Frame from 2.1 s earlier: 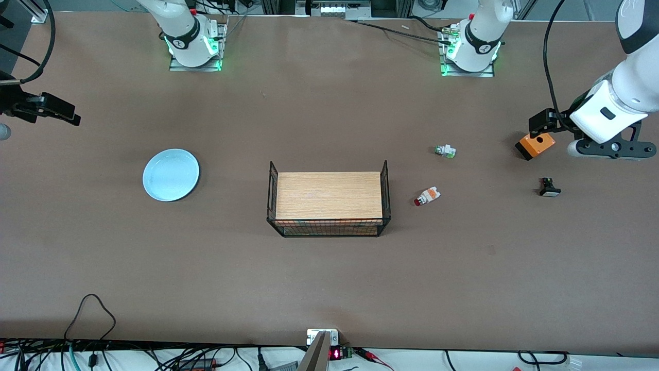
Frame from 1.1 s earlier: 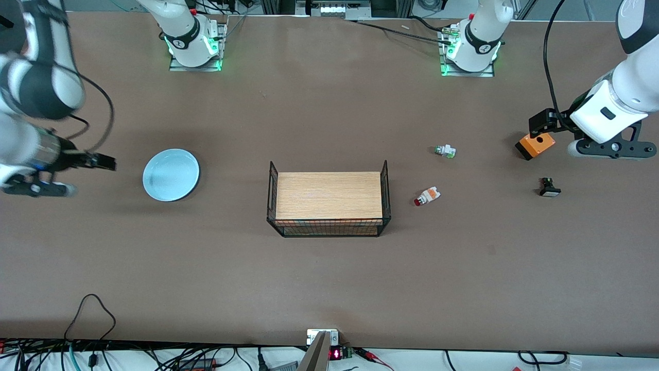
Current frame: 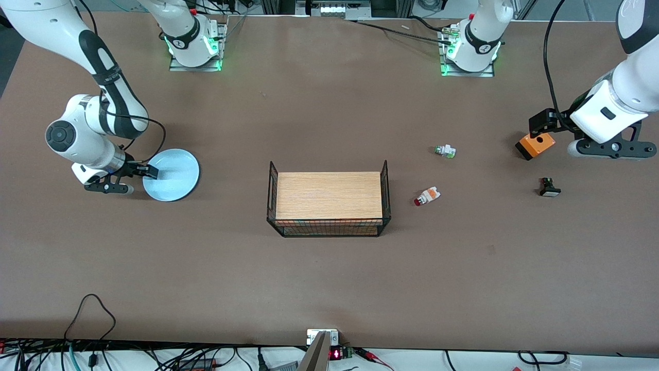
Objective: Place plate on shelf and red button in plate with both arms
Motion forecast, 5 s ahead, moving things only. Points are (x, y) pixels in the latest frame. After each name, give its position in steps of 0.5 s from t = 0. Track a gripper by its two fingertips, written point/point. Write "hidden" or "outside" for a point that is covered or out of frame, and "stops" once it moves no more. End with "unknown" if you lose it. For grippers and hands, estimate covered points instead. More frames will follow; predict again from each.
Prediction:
light blue plate: (171, 174) (171, 176) (170, 174) (161, 166) (172, 156) (235, 151) (308, 152) (323, 175) (323, 183) (323, 188) (323, 191)
robot's left gripper: (532, 134)/(573, 137) (532, 135)/(573, 137) (533, 135)/(573, 137) (533, 135)/(574, 137) (533, 135)/(574, 137) (534, 135)/(575, 137) (534, 135)/(575, 137) (534, 135)/(575, 137) (530, 132)/(571, 134) (518, 131)/(556, 134) (487, 141)/(518, 157)
robot's right gripper: (131, 175)/(154, 177) (144, 177)/(148, 178) (142, 173)/(143, 173) (131, 163)/(132, 163) (126, 150)/(127, 150) (208, 133)/(209, 134) (289, 126)/(290, 127) (302, 151)/(303, 152) (304, 159)/(305, 160) (302, 165)/(303, 166) (291, 160)/(306, 176)

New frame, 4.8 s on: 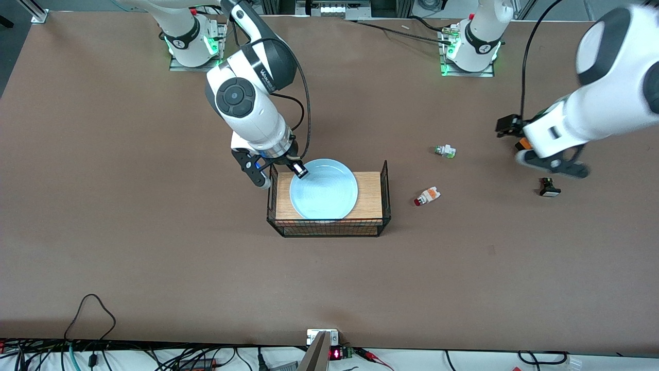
red button with white body: (427, 196) (427, 196) (427, 196) (427, 196) (426, 195) (446, 190) hidden hidden (334, 176) (335, 193) (334, 194)
robot's left gripper: (501, 134)/(537, 143) (461, 170)/(483, 193) (427, 183)/(442, 207) (423, 182)/(437, 205) (424, 190)/(430, 200) (441, 187)/(447, 198) (447, 150)/(460, 159) (348, 140)/(362, 143) (324, 170)/(337, 172) (327, 187)/(341, 188) (321, 177)/(354, 181)
robot's right gripper: (295, 163)/(304, 174) (270, 146)/(292, 168) (189, 157)/(220, 171) (116, 171)/(150, 181) (42, 159)/(81, 162) (42, 140)/(81, 142) (40, 127)/(79, 129) stops

